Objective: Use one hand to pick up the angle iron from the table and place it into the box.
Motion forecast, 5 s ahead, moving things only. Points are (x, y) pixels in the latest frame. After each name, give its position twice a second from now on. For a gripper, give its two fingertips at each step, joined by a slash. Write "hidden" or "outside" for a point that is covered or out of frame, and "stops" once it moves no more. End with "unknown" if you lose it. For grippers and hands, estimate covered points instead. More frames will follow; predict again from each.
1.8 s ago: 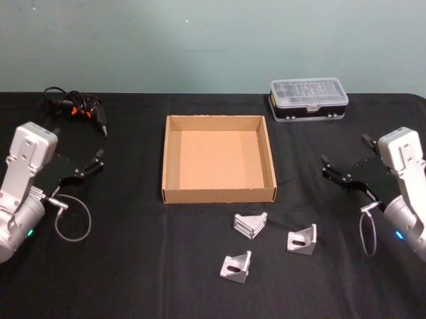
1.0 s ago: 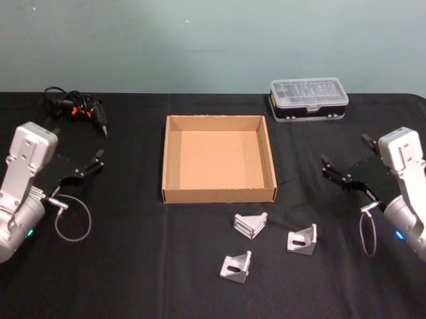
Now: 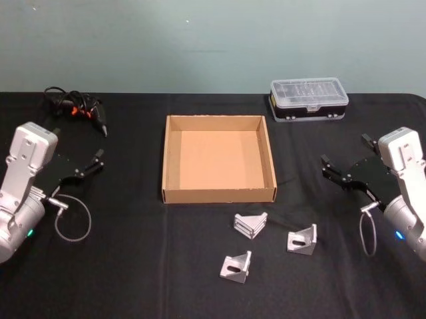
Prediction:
silver angle bracket: (302, 241) (302, 241) (302, 241) (302, 241) (302, 241) (302, 240) (303, 239) (304, 236) (307, 226) (300, 196) (280, 161)
robot's right gripper: (325, 158)/(364, 138) (328, 173)/(366, 147) (313, 248)/(339, 210) (310, 261)/(333, 224) (301, 255)/(323, 220) (294, 249)/(315, 216) (293, 248)/(315, 215) (296, 242)/(310, 220) (298, 239)/(308, 223) (293, 203)/(305, 187) (261, 152)/(273, 139)

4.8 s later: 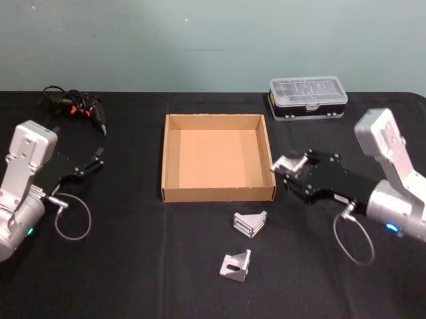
silver angle bracket: (290, 165) (265, 153) (241, 141) (235, 142) (234, 147) (234, 151) stops
robot's right gripper: (277, 168)/(289, 154) (240, 141)/(251, 130) (225, 138)/(236, 128) (225, 145)/(236, 135) (224, 145)/(237, 134) (219, 149)/(242, 130) (220, 151)/(244, 130) (233, 165)/(259, 140) (246, 206)/(274, 177) (248, 233)/(275, 205) (246, 233)/(273, 207)

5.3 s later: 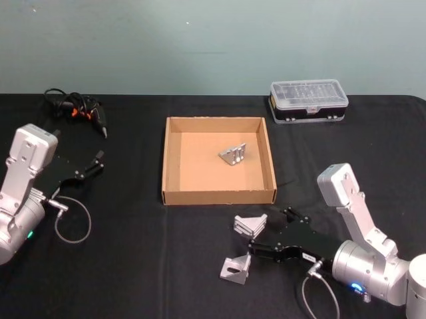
silver angle bracket: (250, 225) (250, 225) (250, 225) (250, 225) (250, 225) (250, 225) (250, 225) (250, 225) (248, 221) (245, 204) (235, 161)
robot's right gripper: (245, 236)/(272, 210) (241, 237)/(269, 211) (243, 236)/(270, 211) (243, 228)/(271, 202) (241, 232)/(269, 207) (240, 234)/(269, 208) (239, 236)/(267, 210) (243, 231)/(263, 213) (245, 229)/(261, 215) (244, 214)/(260, 199) (231, 169)/(248, 155)

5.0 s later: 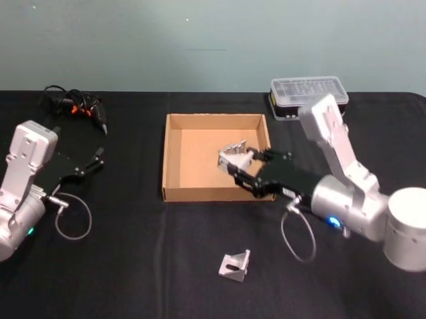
silver angle bracket: (235, 161) (217, 159) (213, 165) (218, 174) stops
robot's right gripper: (231, 169)/(248, 155) (211, 161)/(226, 149) (210, 168)/(224, 156) (207, 170)/(227, 153) (204, 173)/(231, 150) (210, 171)/(237, 148) (218, 179)/(246, 153) (235, 197)/(263, 168) (237, 242)/(260, 203) (233, 278)/(254, 238) (229, 286)/(249, 247)

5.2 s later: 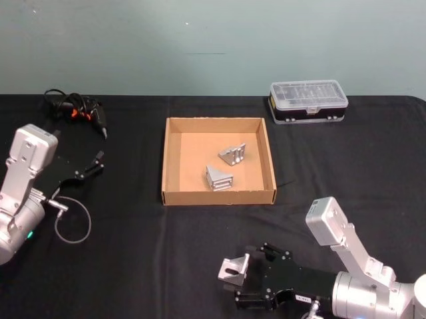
silver angle bracket: (234, 268) (234, 268) (234, 268) (234, 268) (234, 268) (233, 268) (240, 230) (257, 178) (262, 160) (255, 159) (250, 160)
robot's right gripper: (227, 288)/(248, 249) (226, 288)/(247, 248) (229, 286)/(250, 246) (229, 283)/(249, 246) (233, 275)/(244, 253) (234, 274)/(244, 255) (240, 236)/(252, 217) (255, 181)/(269, 166) (259, 164)/(272, 152) (251, 165)/(264, 152) (246, 164)/(259, 153)

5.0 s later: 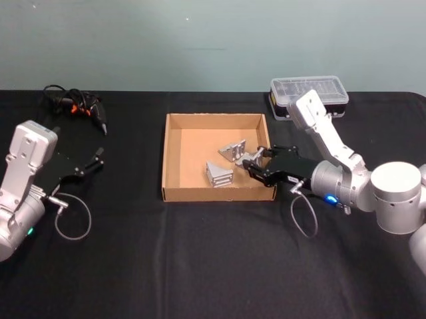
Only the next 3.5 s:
silver angle bracket: (250, 160) (250, 161) (249, 171) stops
robot's right gripper: (246, 164)/(259, 153) (245, 164)/(259, 152) (240, 170)/(265, 147) (240, 169)/(266, 145) (241, 163)/(268, 136) (261, 171)/(294, 144) (306, 182)/(346, 163) (308, 184)/(349, 167)

